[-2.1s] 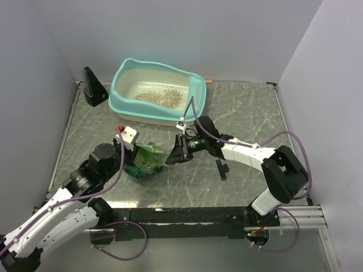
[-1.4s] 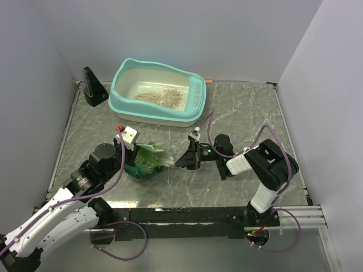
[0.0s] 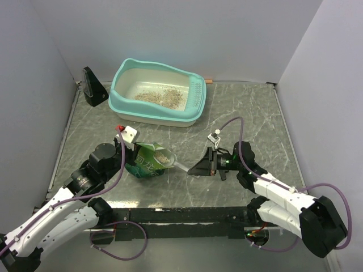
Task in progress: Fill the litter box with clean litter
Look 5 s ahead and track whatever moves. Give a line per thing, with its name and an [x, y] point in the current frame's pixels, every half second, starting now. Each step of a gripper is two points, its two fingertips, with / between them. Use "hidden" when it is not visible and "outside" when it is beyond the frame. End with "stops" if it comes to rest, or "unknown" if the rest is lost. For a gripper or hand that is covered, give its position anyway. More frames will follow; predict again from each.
clear plastic scoop: [172, 162] [176, 163] [179, 165] [182, 167] [185, 169] [188, 165] [188, 147] [178, 116] [174, 93] [187, 97] hidden
robot's left gripper: [141, 143]/[141, 143] [148, 146]/[148, 146] [150, 147]/[150, 147] [149, 146]/[149, 146] [148, 145]/[148, 145] [143, 143]/[143, 143] stops
robot's right gripper: [188, 172]/[188, 173] [190, 173]/[190, 174] [194, 175]/[194, 176] [198, 181]/[199, 181] [201, 184]/[201, 184] [204, 184]/[204, 184] [202, 164]/[203, 165] [186, 129]/[187, 131] [175, 96]/[177, 98] [188, 105]/[192, 106] [181, 109]/[185, 108]

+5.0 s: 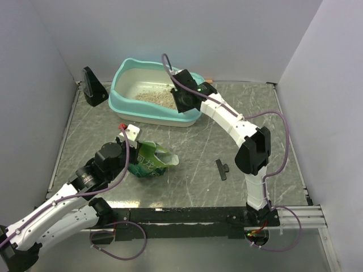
green litter bag: [150, 160] [149, 159] [149, 159] [148, 159] [149, 159] [155, 160] [166, 163] [165, 163] [164, 163] stops
robot's left gripper: [141, 142]/[141, 142] [140, 142]/[140, 142] [138, 141]/[138, 141] [134, 140]/[134, 140] [136, 142]/[136, 142] [153, 141]/[153, 141] [159, 146]/[159, 146] [154, 146]/[154, 146] [154, 145]/[154, 145] [151, 146]/[151, 146] [148, 147]/[148, 147]
robot's right gripper: [181, 109]/[185, 108] [194, 115]/[198, 114] [230, 125]/[235, 124] [234, 136]/[239, 136] [230, 137]/[244, 139] [209, 135]/[223, 127] [195, 161]/[202, 143] [179, 167]/[180, 145] [164, 166]/[164, 145] [172, 169]/[173, 150] [177, 156]/[177, 156]

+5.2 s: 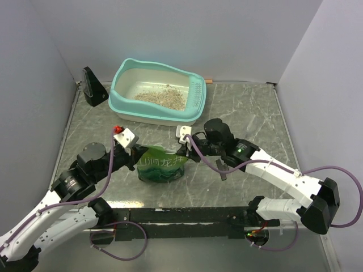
green litter bag: [161, 164] [167, 165] [169, 168] [170, 169] [169, 169] [168, 169] [167, 171] [166, 171] [166, 172] [165, 173] [172, 171]
robot's left gripper: [147, 146]/[147, 146] [151, 146]/[151, 146] [149, 146]/[156, 155] [158, 156]/[163, 166] [161, 161]/[161, 161] [158, 160]/[158, 160] [155, 163]/[155, 163] stops
robot's right gripper: [177, 153]/[177, 153] [182, 151]/[182, 151] [188, 163]/[190, 151] [196, 162]/[202, 149] [195, 167]/[201, 154] [191, 170]/[195, 156] [194, 166]/[199, 151] [192, 163]/[193, 149] [191, 166]/[190, 156] [189, 163]/[188, 157] [187, 160]/[187, 160]

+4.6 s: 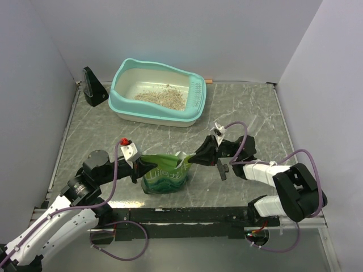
green litter bag: [165, 173] [174, 170] [179, 171] [178, 176] [177, 181] [178, 186] [179, 190] [174, 189] [170, 188] [168, 187] [169, 185]
robot's left gripper: [157, 164]/[157, 164] [157, 160]/[157, 160] [164, 161]/[164, 161] [164, 173]/[164, 173] [161, 189]/[161, 189] [159, 198]/[159, 198] [160, 198]/[160, 198] [157, 191]/[157, 191] [155, 192]/[155, 192] [155, 192]/[155, 192] [150, 180]/[150, 180]
robot's right gripper: [187, 160]/[187, 159] [192, 162]/[192, 162] [204, 161]/[204, 161] [205, 170]/[205, 170] [205, 184]/[205, 184] [207, 182]/[210, 182] [194, 178]/[200, 171] [185, 193]/[188, 180] [186, 199]/[186, 184] [186, 199]/[186, 187] [185, 190]/[185, 190]

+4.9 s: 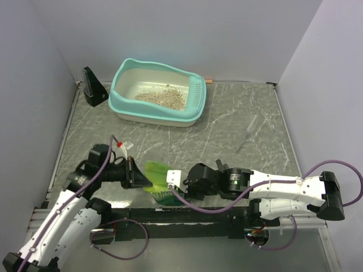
green litter bag: [168, 185] [173, 184] [176, 184] [179, 184] [181, 184] [181, 183] [177, 181] [169, 179] [167, 174] [166, 168] [168, 165]
robot's left gripper: [151, 183]/[151, 183] [143, 168]/[144, 170] [153, 161]/[156, 166] [168, 163]/[172, 173] [180, 171]/[182, 182] [183, 180]/[183, 180] [176, 173]/[176, 173] [166, 170]/[166, 170] [161, 164]/[161, 164] [164, 158]/[164, 158] [170, 158]/[170, 158]
robot's right gripper: [185, 191]/[185, 191] [190, 189]/[190, 189] [193, 184]/[193, 184] [194, 183]/[194, 183] [195, 183]/[195, 183] [195, 184]/[195, 184] [192, 178]/[192, 177] [190, 171]/[190, 171] [207, 153]/[222, 144] [222, 160]/[234, 161] [221, 163]/[232, 166]

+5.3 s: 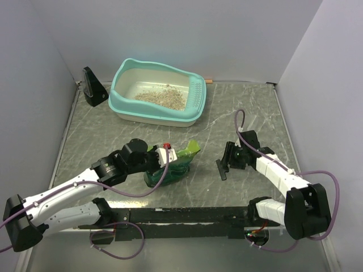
black bag clip: [222, 169] [219, 169] [221, 165] [223, 154] [212, 144] [195, 159] [187, 158] [185, 158] [184, 158] [182, 162] [180, 164]
robot's left gripper: [169, 161]/[169, 161] [168, 153]/[171, 160] [166, 148]/[170, 156] [164, 128]/[171, 138] [177, 142]/[182, 151] [180, 143]/[183, 152] [178, 146]/[181, 153] [179, 149]/[180, 150] [178, 149]/[178, 149] [177, 155]/[177, 155] [177, 155]/[177, 157]
robot's right gripper: [221, 163]/[230, 166] [220, 166]/[225, 167] [218, 166]/[218, 166] [226, 156]/[226, 156] [215, 144]/[215, 144] [200, 160]/[200, 160] [191, 159]/[191, 159] [189, 157]/[189, 157] [188, 164]/[191, 151] [188, 164]/[192, 148] [185, 161]/[185, 160]

